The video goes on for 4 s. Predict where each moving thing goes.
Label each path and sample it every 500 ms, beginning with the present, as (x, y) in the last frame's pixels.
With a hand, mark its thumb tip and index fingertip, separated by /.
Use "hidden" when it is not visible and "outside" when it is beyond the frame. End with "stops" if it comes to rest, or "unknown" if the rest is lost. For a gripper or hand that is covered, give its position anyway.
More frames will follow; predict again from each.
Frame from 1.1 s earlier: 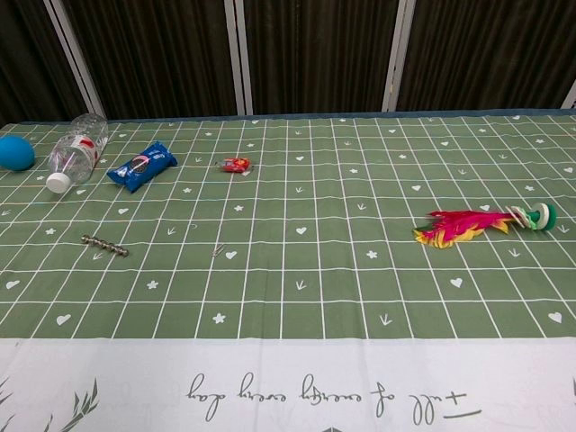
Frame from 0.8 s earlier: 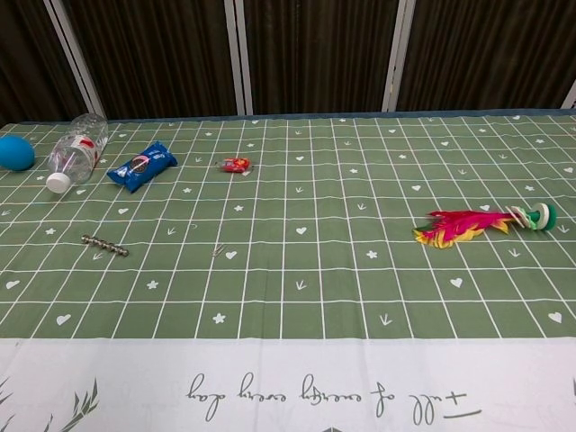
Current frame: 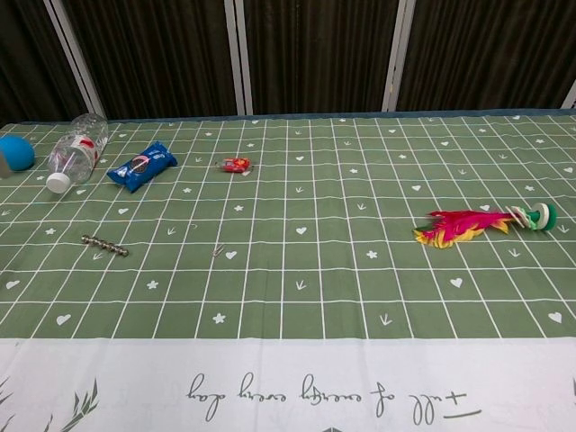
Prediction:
silver magnetic bead stick: (105, 245) (105, 245) (105, 245) (105, 245) (105, 245) (112, 239) (128, 227) (167, 207) (200, 210)
left robot hand: (0, 214)/(7, 175) (54, 230)/(79, 203) (96, 253)/(116, 231) (118, 256)/(129, 240) (123, 257)/(128, 245) (126, 248)/(128, 239) (134, 229)/(136, 223) (167, 205)/(167, 197) (198, 204)/(196, 195)

